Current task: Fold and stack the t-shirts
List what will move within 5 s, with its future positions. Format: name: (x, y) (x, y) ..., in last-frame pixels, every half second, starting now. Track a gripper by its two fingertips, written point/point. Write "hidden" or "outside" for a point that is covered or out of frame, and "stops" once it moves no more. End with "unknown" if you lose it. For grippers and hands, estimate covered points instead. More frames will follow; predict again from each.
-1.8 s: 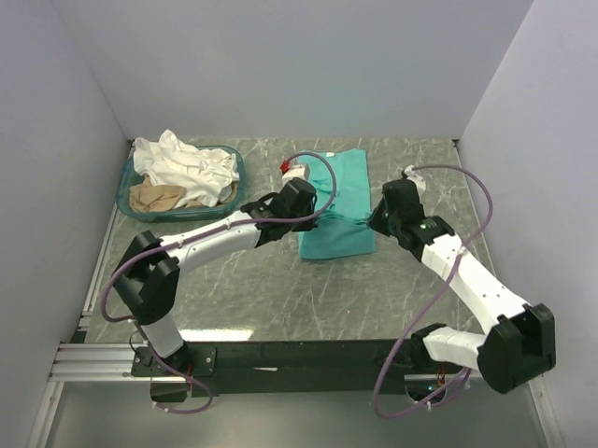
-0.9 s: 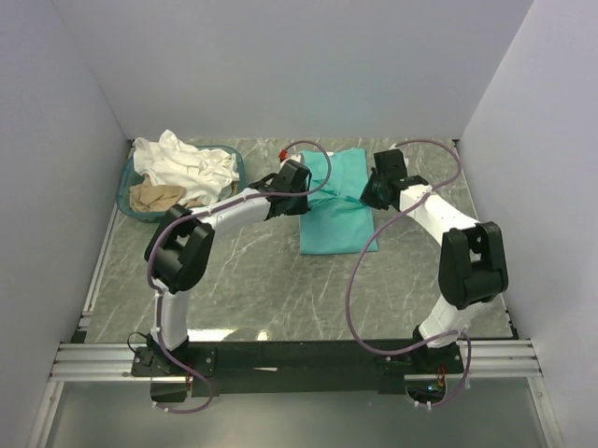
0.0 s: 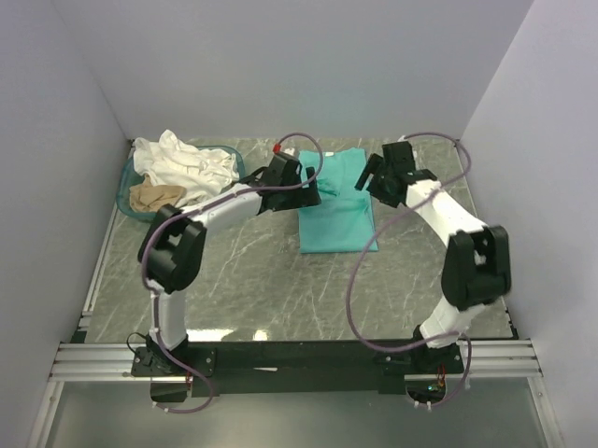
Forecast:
teal t-shirt: (335, 202) (335, 202) (335, 202) (335, 202) (335, 202) (335, 202) (334, 216) (332, 243) (335, 235) (337, 229) (336, 224)
robot's left gripper: (293, 206)/(321, 202) (294, 246)/(323, 244) (292, 262)/(310, 260) (297, 258)/(307, 257) (305, 253)/(305, 253) (305, 251)/(305, 251) (299, 275)/(299, 275) (295, 302)/(295, 302) (297, 253)/(297, 253) (295, 214)/(295, 214) (292, 200)/(292, 200)
robot's right gripper: (358, 188)/(380, 199) (371, 229)/(394, 241) (372, 252)/(394, 264) (372, 253)/(393, 265) (373, 255)/(391, 264) (371, 247)/(377, 250) (375, 270)/(375, 270) (380, 283)/(380, 283) (389, 248)/(389, 248) (385, 212)/(385, 212) (376, 195)/(376, 195)

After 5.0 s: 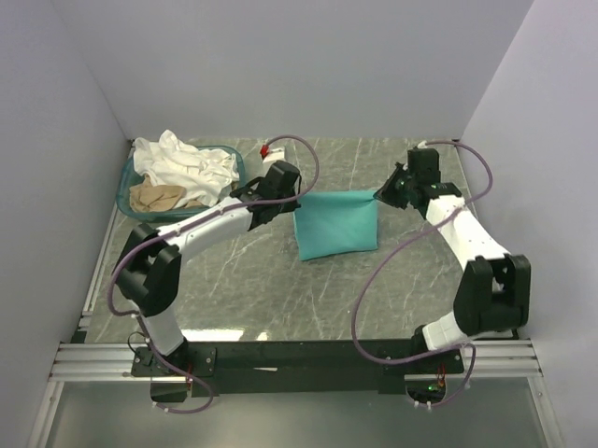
teal t-shirt: (336, 224) (332, 219) (332, 218) (333, 218) (333, 218) (333, 218) (333, 218) (333, 218) (334, 218) (341, 211) (367, 189)
robot's left gripper: (292, 200)/(292, 200) (287, 197)/(287, 197) (273, 198)/(296, 193) (281, 192)/(309, 187) (300, 205)/(326, 201) (297, 205)/(323, 200) (267, 205)/(297, 198) (231, 258)/(260, 246) (217, 266)/(245, 251) (204, 267)/(231, 249) (199, 268)/(226, 249)
robot's right gripper: (376, 195)/(376, 195) (364, 187)/(364, 187) (353, 183)/(368, 192) (356, 174)/(376, 185) (339, 189)/(357, 199) (341, 191)/(360, 200) (355, 199)/(377, 207) (353, 217)/(373, 222) (357, 222)/(369, 224) (367, 219)/(367, 219) (394, 194)/(394, 194)

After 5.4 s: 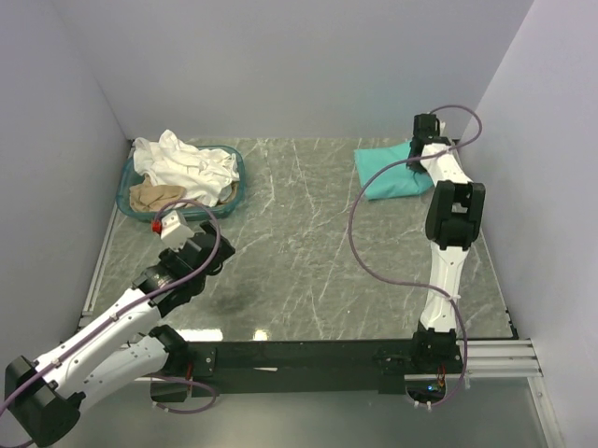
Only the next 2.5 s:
teal t-shirt: (392, 171) (411, 161) (419, 159) (426, 158) stops
robot's left gripper: (199, 260)/(226, 241) (206, 247)/(234, 228) (214, 239)/(242, 221) (213, 237)/(241, 219) (212, 248)/(239, 231) (209, 254)/(235, 238)
robot's right gripper: (418, 171)/(418, 171) (444, 162)/(444, 162) (443, 147)/(460, 151) (432, 136)/(457, 143) (378, 208)/(406, 217) (391, 227)/(416, 237)

